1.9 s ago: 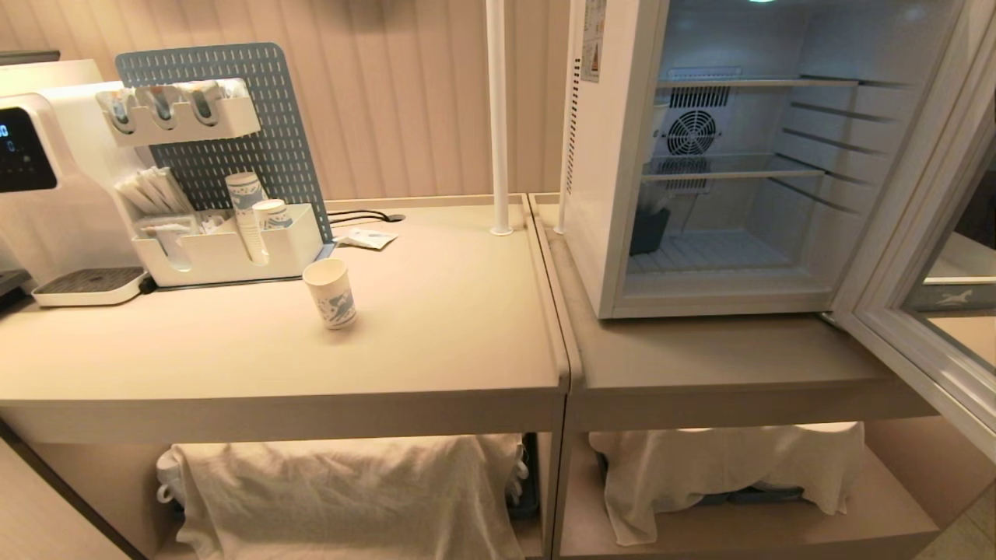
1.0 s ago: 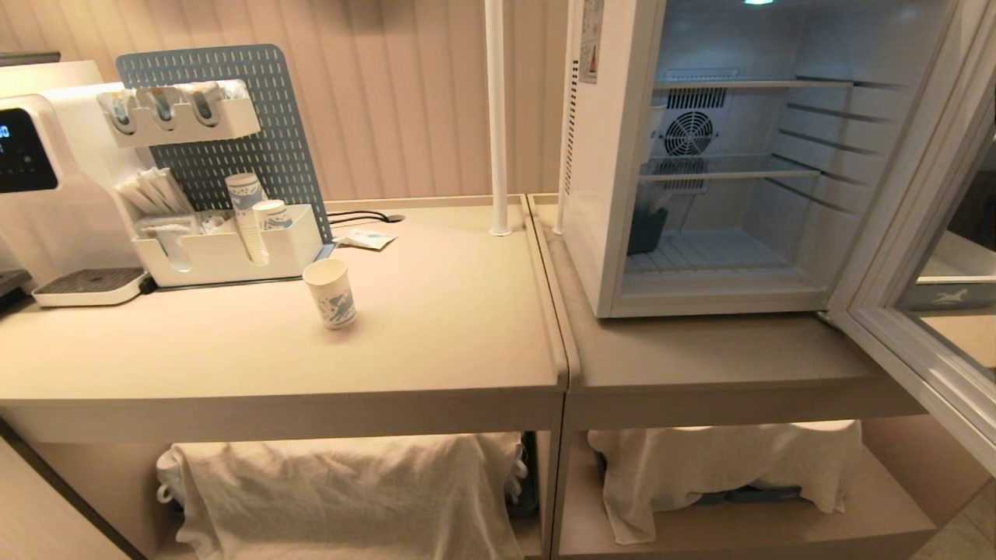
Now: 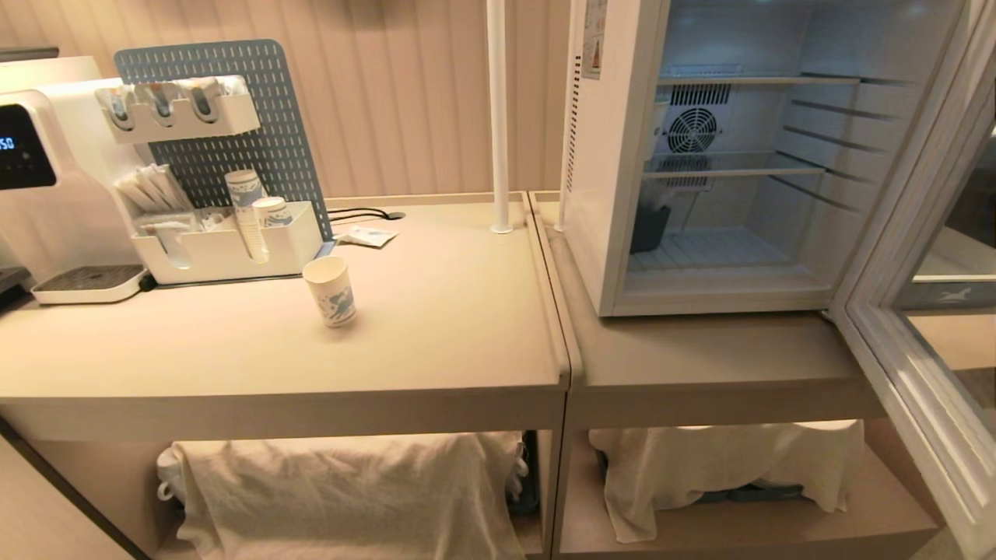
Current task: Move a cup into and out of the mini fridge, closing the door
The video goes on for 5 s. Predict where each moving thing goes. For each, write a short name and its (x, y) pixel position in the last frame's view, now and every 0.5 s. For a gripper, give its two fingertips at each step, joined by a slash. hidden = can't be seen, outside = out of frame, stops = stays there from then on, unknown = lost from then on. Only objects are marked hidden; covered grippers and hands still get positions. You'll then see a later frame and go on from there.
mini fridge glass door: (946, 261) (898, 234) (857, 209) (828, 186) (799, 163) (783, 155) stops
robot's right gripper: outside outside outside outside (858, 132)/(860, 133) (780, 148)/(783, 148) (837, 212)/(840, 211) outside outside outside outside

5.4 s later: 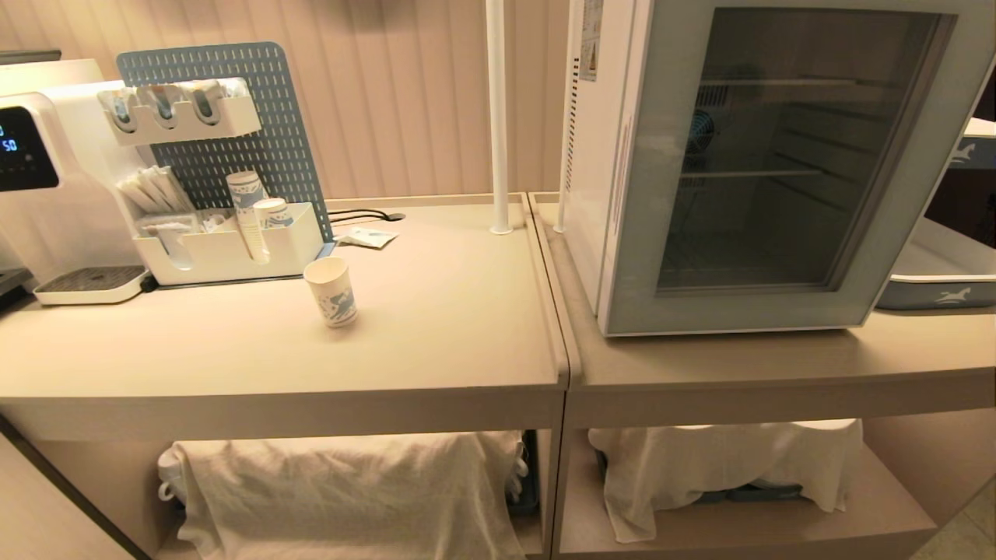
mini fridge glass door: (787, 154) (787, 154) (735, 154) (649, 153) (576, 152) (566, 151) (558, 150) stops

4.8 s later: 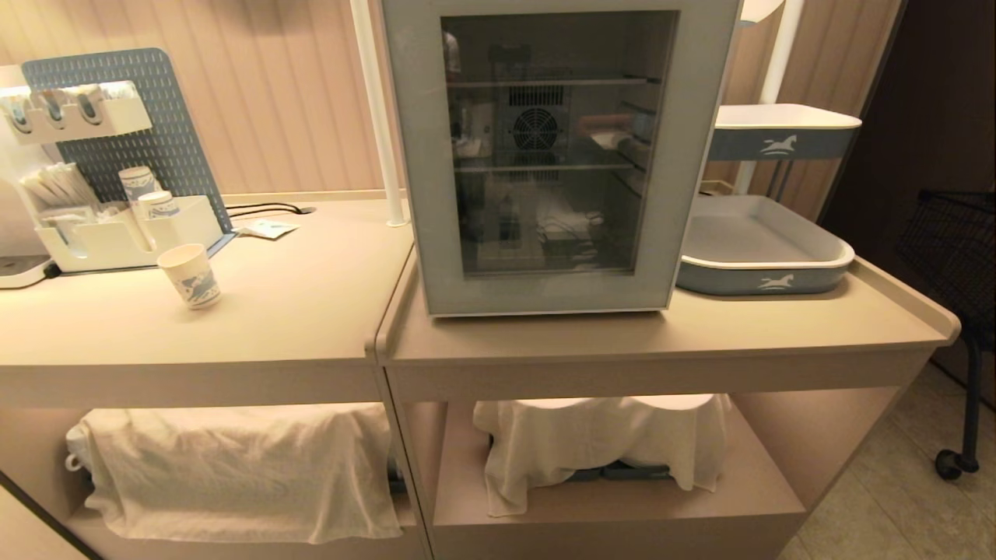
robot's left gripper: outside (301, 85)/(302, 83) (361, 172)/(362, 170) (376, 196)/(383, 191) (373, 194)/(392, 192) (384, 158)/(408, 159) (407, 142)/(435, 141) (415, 143)/(447, 143) (423, 147)/(456, 146) (418, 158)/(449, 154) (393, 174)/(419, 173)

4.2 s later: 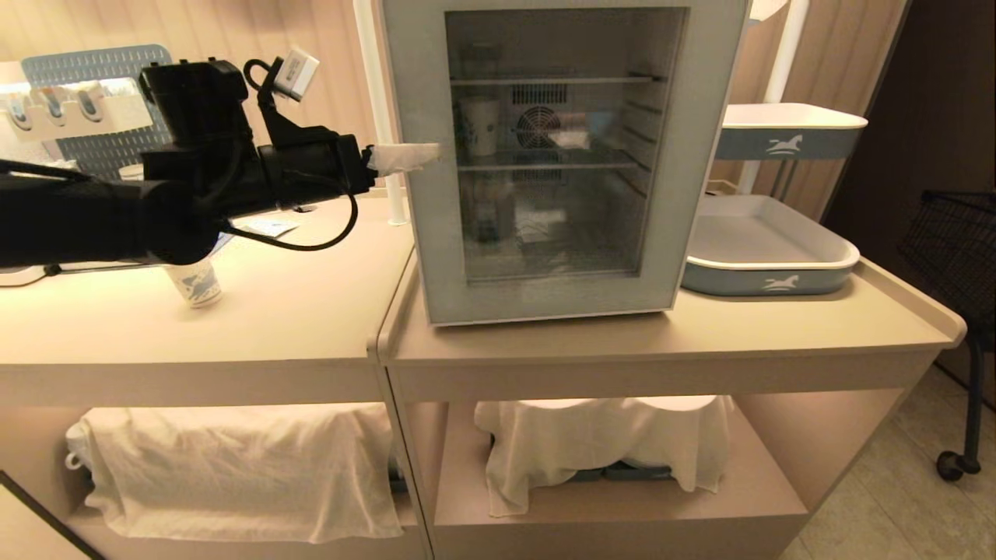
mini fridge glass door: (560, 151) (561, 157) (563, 163) (563, 166) (563, 166) (563, 166) (567, 169) (630, 214) (779, 218) (845, 210) (849, 200)
robot's left gripper: (425, 154)/(457, 152) (411, 161)/(441, 158) (382, 193)/(392, 202) (290, 238)/(300, 258) (276, 186)/(279, 186) (374, 182)/(377, 182) (422, 193)/(425, 193) (533, 162)/(537, 161) (498, 174)/(502, 174) (246, 258)/(250, 258) outside

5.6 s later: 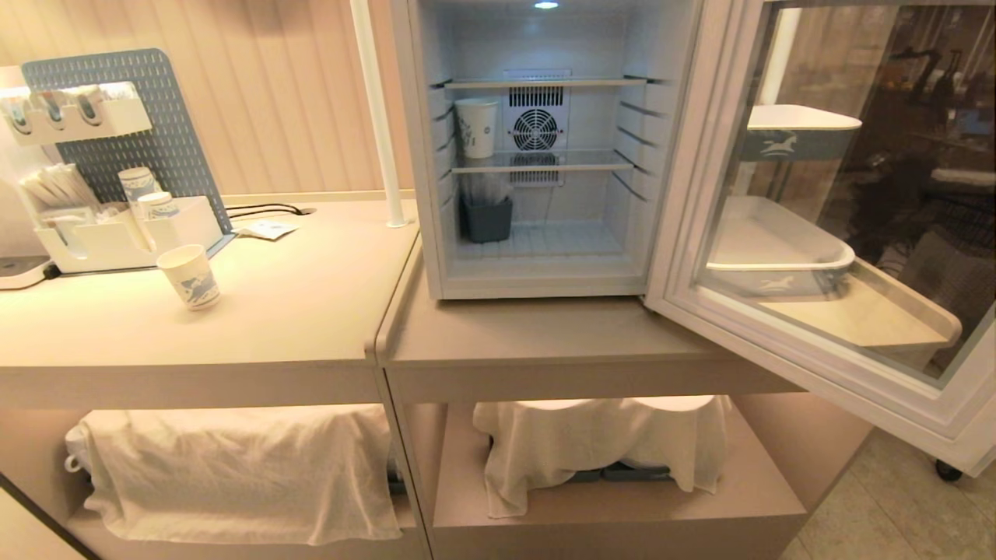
mini fridge glass door: (850, 196) (850, 198) (856, 182) (889, 180) (917, 181) (940, 189) (963, 215) (979, 254) (990, 269) hidden hidden

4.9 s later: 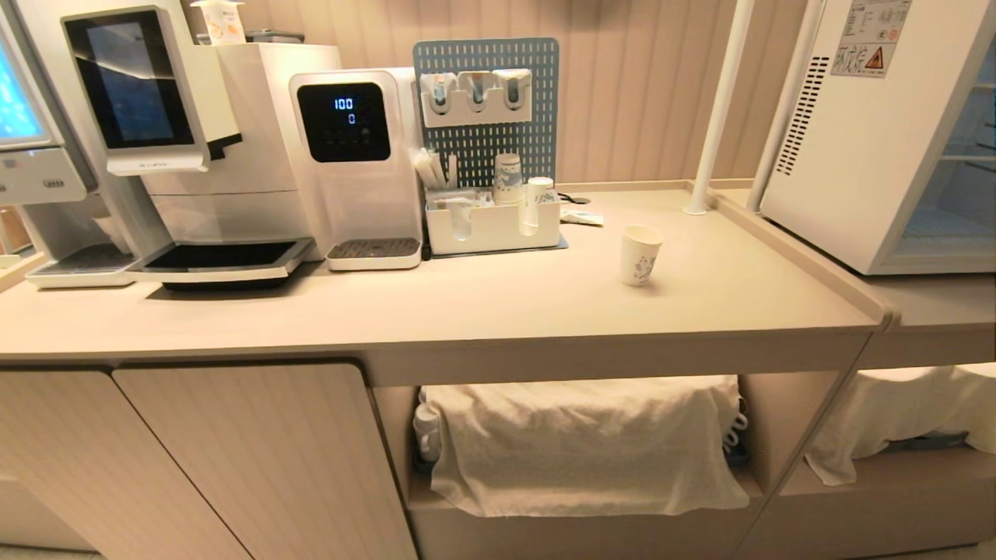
robot's right gripper: outside (729, 371)/outside outside (978, 230)/(979, 232) (746, 297)/(747, 298) (693, 271)/(694, 271) (660, 275)/(681, 271) (645, 295)/(684, 288) (624, 257)/(670, 249) (615, 250)/(662, 242) (610, 252)/(657, 244)

